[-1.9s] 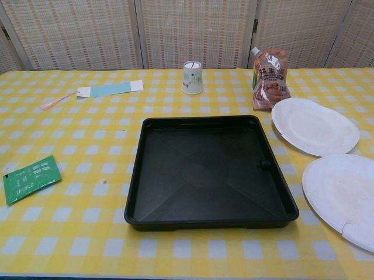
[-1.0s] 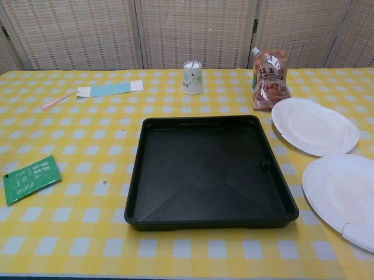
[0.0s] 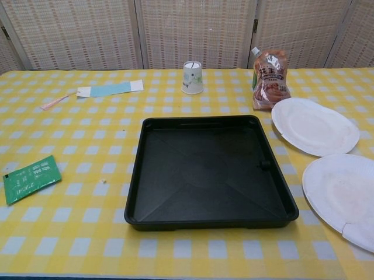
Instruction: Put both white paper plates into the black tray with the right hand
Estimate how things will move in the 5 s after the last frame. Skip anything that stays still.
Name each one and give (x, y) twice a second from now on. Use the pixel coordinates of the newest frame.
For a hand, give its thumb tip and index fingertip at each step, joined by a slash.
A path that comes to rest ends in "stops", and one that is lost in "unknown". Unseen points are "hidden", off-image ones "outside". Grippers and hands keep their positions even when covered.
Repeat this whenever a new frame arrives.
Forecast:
white paper plate with torn rim: (362, 204) (362, 204) (362, 203) (361, 196) (362, 155) (313, 129) (241, 142) (211, 156) (209, 164) (209, 169) (209, 169)
five-fingered robot hand: outside outside outside outside outside (332, 137)/(334, 132) (285, 149)/(286, 144) (248, 162)/(242, 155) (251, 164)/(224, 139) (273, 152)/(234, 107) (341, 137)/(307, 90)

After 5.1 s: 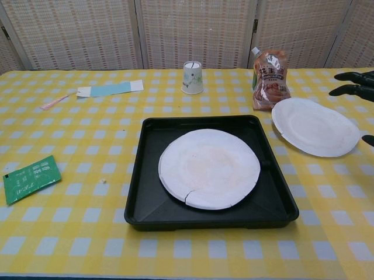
white paper plate: (316, 127) (316, 127) (316, 127) (316, 127) (316, 127) (315, 128) (315, 126) (321, 110) (313, 85) (253, 112) (209, 141)
five-fingered robot hand: (362, 138)/(330, 94) outside (373, 143)/(373, 125) (371, 145)/(357, 128) (361, 145)/(346, 129) (351, 147)/(340, 135) (346, 143)/(342, 138) (345, 126)/(346, 122) (351, 93)/(352, 88) (293, 115)/(293, 110) (248, 142)/(247, 138)

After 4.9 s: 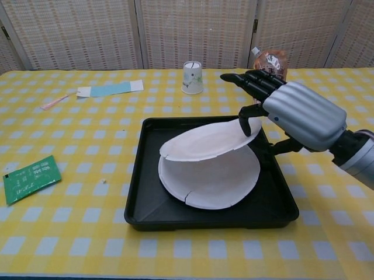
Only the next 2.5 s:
white paper plate: (210, 139) (203, 153) (203, 164) (204, 167) stops
five-fingered robot hand: (248, 140)/(248, 135) (243, 156)/(240, 152) (246, 166)/(213, 129) (276, 163)/(233, 108) (323, 135)/(286, 65) outside

